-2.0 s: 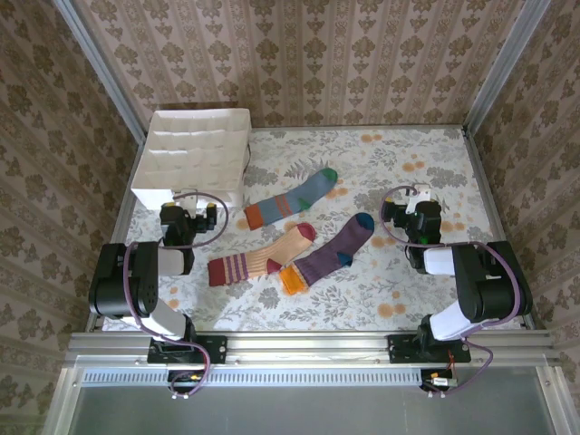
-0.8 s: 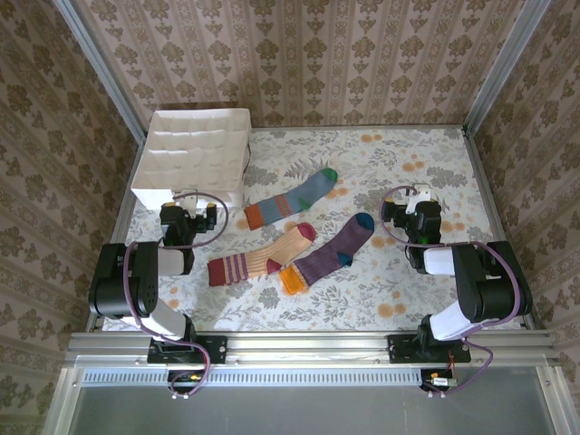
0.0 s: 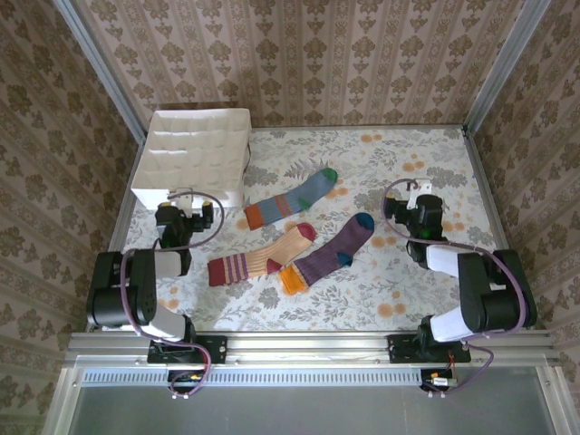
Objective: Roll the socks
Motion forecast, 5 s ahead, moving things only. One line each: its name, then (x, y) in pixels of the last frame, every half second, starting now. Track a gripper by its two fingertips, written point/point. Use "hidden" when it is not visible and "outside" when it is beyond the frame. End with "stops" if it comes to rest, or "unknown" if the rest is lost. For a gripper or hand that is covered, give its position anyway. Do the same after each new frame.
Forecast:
purple sock with orange cuff: (329, 255) (329, 255) (327, 254) (332, 246) (339, 239) (337, 241) (335, 244) (337, 245) (337, 250) stops
robot's left gripper: (174, 203)/(204, 203) (185, 193)/(207, 195) (268, 237)/(275, 244) (292, 265)/(293, 266) (302, 264)/(306, 269) (266, 241)/(272, 243) (263, 251)/(269, 253) (282, 263)/(286, 274) (301, 274)/(301, 288) (308, 279)/(307, 294) (307, 288)/(307, 288)
robot's right gripper: (390, 196)/(421, 197) (352, 197)/(379, 193) (346, 237)/(361, 238) (346, 223)/(355, 224) (349, 206)/(361, 207) (310, 280)/(322, 268) (309, 285)/(314, 279) (316, 282)/(318, 281) (317, 291)/(318, 290) stops

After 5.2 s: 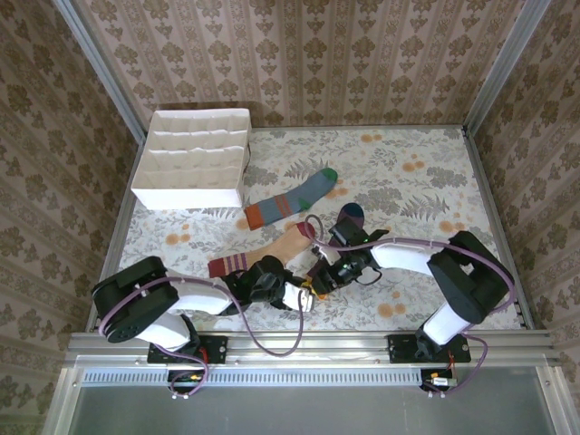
purple sock with orange cuff: (337, 254) (339, 251) (338, 249) (338, 250) (342, 247) stops
robot's left gripper: (308, 288)/(308, 288) (313, 289)/(313, 289) (313, 286)/(313, 286) (315, 283)/(315, 283) (313, 279)/(313, 283) (323, 273)/(323, 283) (330, 267)/(331, 271) (329, 266)/(330, 269) (316, 268)/(316, 276) (330, 276)/(327, 286) (331, 280)/(331, 280)
robot's right gripper: (314, 291)/(322, 287) (324, 280)/(337, 275) (319, 283)/(333, 278) (319, 288)/(333, 283) (339, 280)/(339, 280) (342, 283)/(342, 283) (335, 282)/(345, 283) (340, 278)/(353, 280) (346, 277)/(354, 279) stops

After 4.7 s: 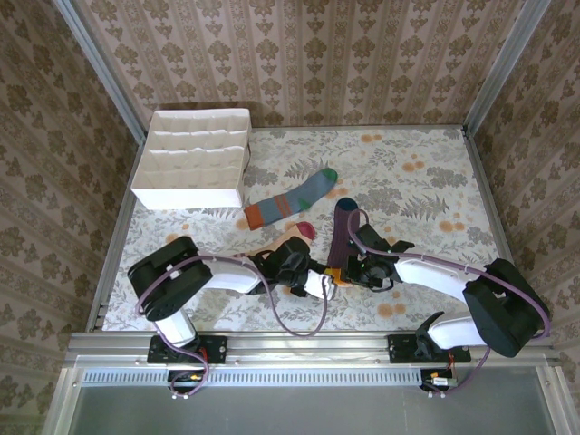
robot's left gripper: (330, 277)/(327, 287) (332, 283)/(332, 283) (331, 280)/(331, 280) (329, 277)/(329, 277) (328, 272)/(328, 272) (327, 268)/(327, 271) (322, 253)/(323, 263) (333, 263)/(333, 274) (332, 272)/(332, 272) (336, 268)/(336, 268) (340, 267)/(340, 267)
robot's right gripper: (345, 277)/(354, 279) (347, 273)/(360, 276) (337, 273)/(342, 273) (333, 276)/(346, 274) (331, 280)/(342, 278) (337, 279)/(337, 279) (338, 279)/(338, 279) (337, 279)/(337, 279) (334, 278)/(341, 279) (341, 272)/(349, 273) (348, 272)/(349, 272)

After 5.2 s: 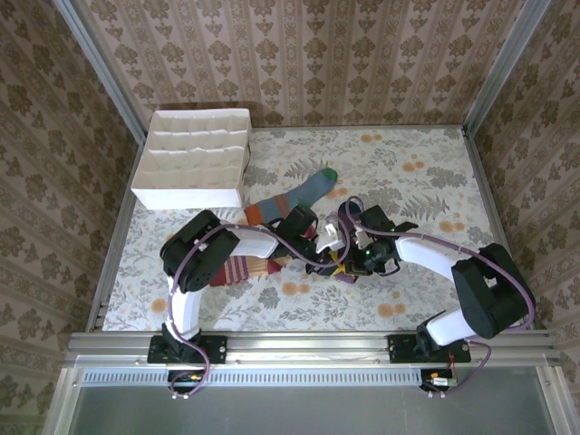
robot's left gripper: (339, 266)/(339, 269) (324, 265)/(324, 272) (333, 269)/(331, 278) (338, 267)/(336, 276) (339, 274)/(339, 274) (342, 282)/(342, 282) (341, 278)/(341, 278) (344, 278)/(344, 278) (333, 273)/(333, 280) (342, 274)/(340, 283) (345, 278)/(345, 278)
robot's right gripper: (348, 272)/(348, 272) (345, 272)/(345, 272) (345, 272)/(345, 272) (344, 274)/(344, 274) (345, 271)/(356, 275) (353, 267)/(363, 272) (352, 277)/(362, 281) (352, 281)/(357, 283) (357, 281)/(358, 281) stops

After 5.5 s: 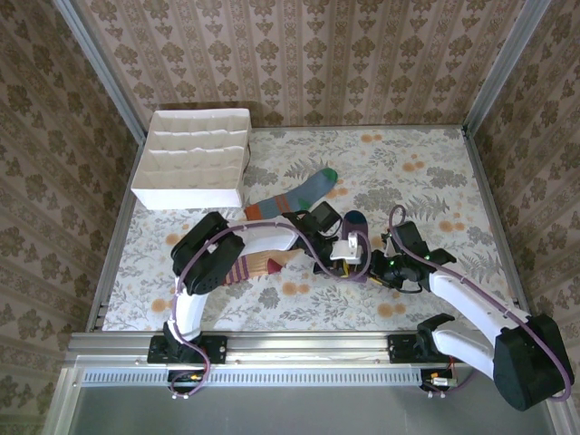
robot's right gripper: (358, 270)/(369, 276) (355, 268)/(365, 273) (360, 273)/(360, 273) (360, 272)/(360, 273) (359, 271)/(364, 273) (360, 263)/(371, 267) (351, 262)/(362, 266) (354, 264)/(355, 264) (354, 264)/(355, 264) (355, 263)/(358, 264) (356, 258)/(370, 262)

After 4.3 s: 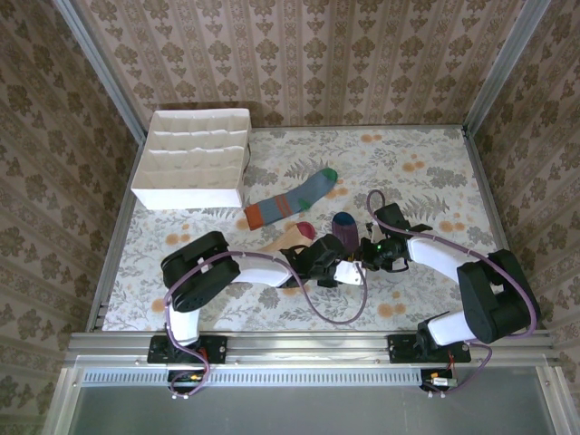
purple sock with orange cuff: (346, 243) (347, 242) (347, 242) (346, 243) (343, 243) (348, 239) (349, 245) (351, 254) stops
robot's left gripper: (348, 264)/(348, 270) (347, 266)/(347, 266) (346, 262)/(346, 262) (346, 262)/(346, 263) (338, 261)/(338, 272) (344, 260)/(344, 264) (343, 262)/(343, 262) (343, 272)/(343, 272) (342, 269)/(342, 273) (341, 269)/(340, 281) (342, 269)/(342, 269)
robot's right gripper: (354, 264)/(355, 264) (354, 258)/(367, 263) (354, 259)/(367, 263) (353, 262)/(354, 262) (352, 263)/(353, 264) (354, 261)/(355, 262) (355, 260)/(367, 264) (352, 263)/(364, 266) (354, 265)/(354, 265) stops

